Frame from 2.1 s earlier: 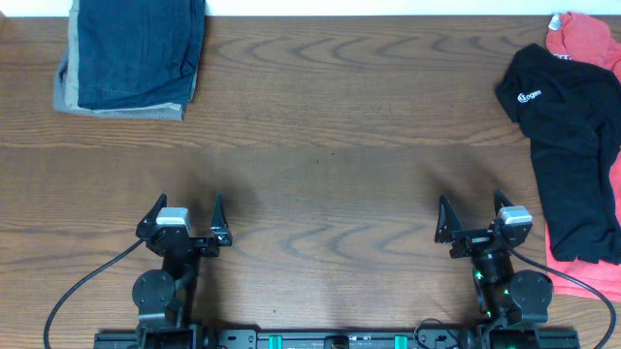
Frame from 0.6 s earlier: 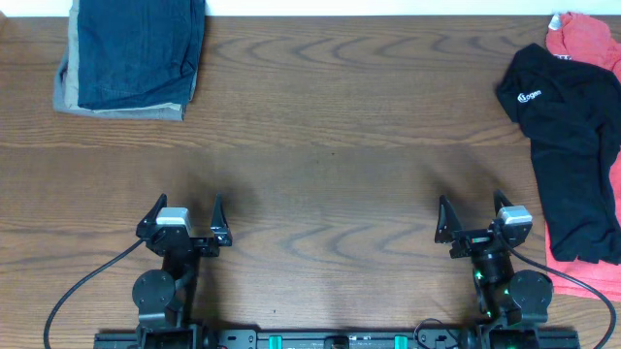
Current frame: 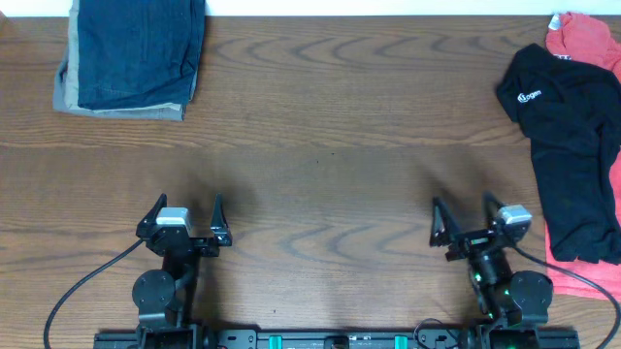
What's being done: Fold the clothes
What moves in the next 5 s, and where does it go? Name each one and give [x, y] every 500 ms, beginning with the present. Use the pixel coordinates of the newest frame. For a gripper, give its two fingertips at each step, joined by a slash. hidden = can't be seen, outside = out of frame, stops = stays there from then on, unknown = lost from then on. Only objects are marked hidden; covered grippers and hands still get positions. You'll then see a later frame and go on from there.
black shirt with white logos: [571, 145] [571, 145] [571, 145] [571, 145] [571, 145] [571, 145] [567, 143] [559, 136] [450, 136] [341, 156] [331, 157]
robot's right gripper: [435, 201]/[479, 193] [423, 235]/[443, 197] [450, 171]/[497, 151] [512, 78]/[571, 87] [544, 109]/[592, 116] [556, 130]/[594, 138] [569, 136]/[569, 136] [576, 91]/[576, 91] [394, 104]/[394, 104] [303, 164]/[327, 153] [407, 135]/[454, 142]

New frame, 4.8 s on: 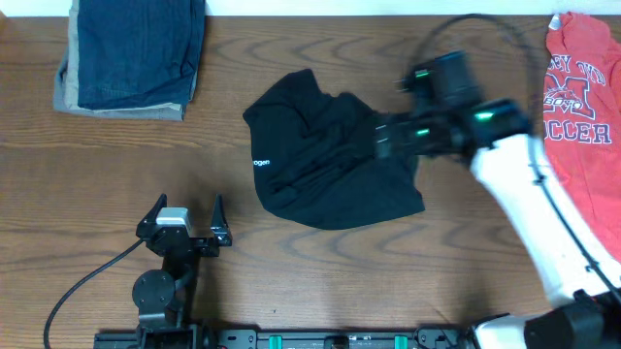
black shirt with white logos: [331, 157] [331, 157] [331, 157] [331, 157] [353, 169] [376, 180] [388, 192] [393, 199] stops
robot's left gripper: [167, 196]/[218, 197] [167, 196]/[218, 197] [167, 196]/[218, 197] [167, 196]/[218, 197] [167, 196]/[218, 197] [167, 196]/[218, 197] [167, 196]/[218, 197] [167, 196]/[218, 197] [191, 196]/[234, 199] [214, 194]/[250, 202] [242, 167]/[287, 175]
robot's right gripper: [379, 136]/[427, 137] [390, 139]/[425, 143] [380, 155]/[398, 158] [395, 161]/[395, 161] [450, 183]/[450, 183] [516, 223]/[521, 227] [492, 196]/[545, 227] [464, 156]/[513, 181] [447, 161]/[493, 183] [443, 164]/[488, 185] [443, 165]/[488, 186]

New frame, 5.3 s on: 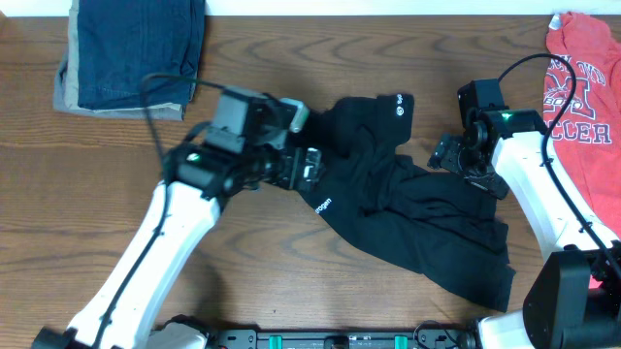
black shirt with white logos: [393, 199] [393, 199] [393, 199] [393, 199] [393, 199] [393, 198] [384, 199] [364, 205] [352, 209] stops
robot's left gripper: [287, 153]/[329, 168] [325, 141]/[365, 160] [352, 138]/[390, 159] [353, 148]/[391, 168] [353, 149]/[375, 160] [355, 149]/[356, 150] [295, 165]/[296, 165] [233, 212]/[245, 214] [209, 213]/[263, 218] [203, 208]/[255, 200] [246, 230]/[284, 221]
robot's right gripper: [443, 165]/[488, 186] [443, 165]/[488, 186] [443, 165]/[488, 186] [443, 165]/[488, 186] [443, 165]/[488, 186] [443, 165]/[488, 186] [443, 165]/[488, 186] [431, 178]/[472, 198] [442, 213]/[481, 232] [462, 223]/[514, 252] [450, 238]/[498, 266]

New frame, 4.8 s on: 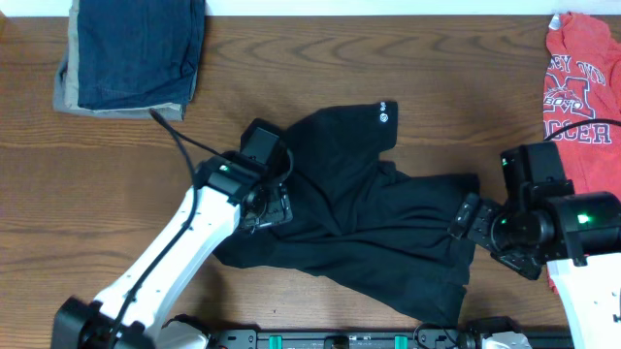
robot's left gripper: [239, 221]/[280, 212] [254, 230]/[283, 222] [261, 229]/[273, 225] [261, 229]/[272, 225] [251, 241]/[279, 234] [265, 237]/[266, 236] stops
robot's right gripper: [454, 226]/[504, 255] [446, 249]/[493, 278] [443, 262]/[488, 293] [442, 265]/[485, 298] [441, 258]/[483, 292] [442, 258]/[483, 292] [441, 267]/[477, 303] [430, 273]/[464, 306] [423, 276]/[455, 310] [425, 259]/[453, 290] [435, 269]/[450, 286]

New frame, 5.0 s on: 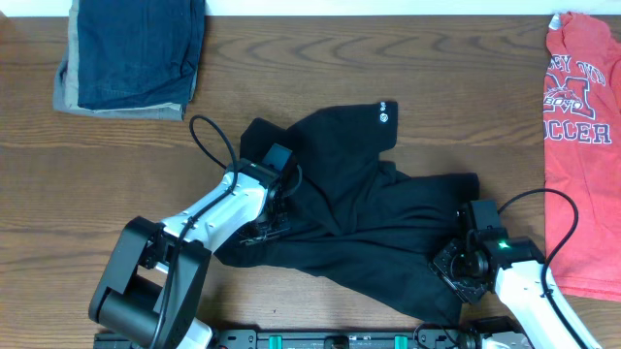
black shirt with white logos: [352, 209] [352, 209] [352, 209] [352, 209] [352, 209] [352, 209] [350, 205] [346, 199] [346, 193] stops
robot's left gripper: [264, 237]/[268, 236] [264, 237]/[268, 236] [264, 237]/[268, 236] [264, 237]/[268, 236] [263, 237]/[268, 236] [263, 237]/[268, 236] [265, 237]/[266, 237] [257, 229]/[258, 229] [215, 220]/[242, 217] [231, 234]/[262, 227] [273, 230]/[298, 218]
robot's right gripper: [435, 269]/[450, 286] [440, 272]/[443, 276] [436, 260]/[457, 282] [445, 269]/[452, 276] [438, 263]/[450, 276] [425, 275]/[438, 289] [434, 284]/[434, 284] [448, 251]/[448, 251] [472, 215]/[472, 215] [476, 220]/[476, 220] [477, 218]/[477, 218]

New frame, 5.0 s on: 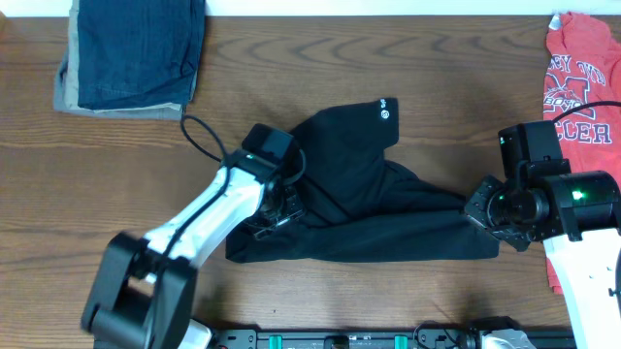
black shirt with white logos: [346, 193] [346, 193] [346, 193] [342, 201] [338, 209] [340, 220] stops
robot's left gripper: [273, 230]/[298, 218] [288, 223]/[311, 208] [288, 222]/[289, 221] [272, 214]/[273, 214] [253, 216]/[254, 215] [239, 219]/[245, 217] [256, 238]/[275, 231] [290, 241]/[309, 235] [288, 242]/[301, 238] [286, 243]/[297, 240] [283, 240]/[297, 235]
robot's right gripper: [477, 218]/[477, 218] [479, 216]/[479, 216] [480, 216]/[481, 216] [481, 216]/[481, 216] [481, 216]/[481, 216] [483, 214]/[483, 215] [482, 213]/[484, 214] [482, 212]/[485, 214] [483, 211]/[486, 214] stops

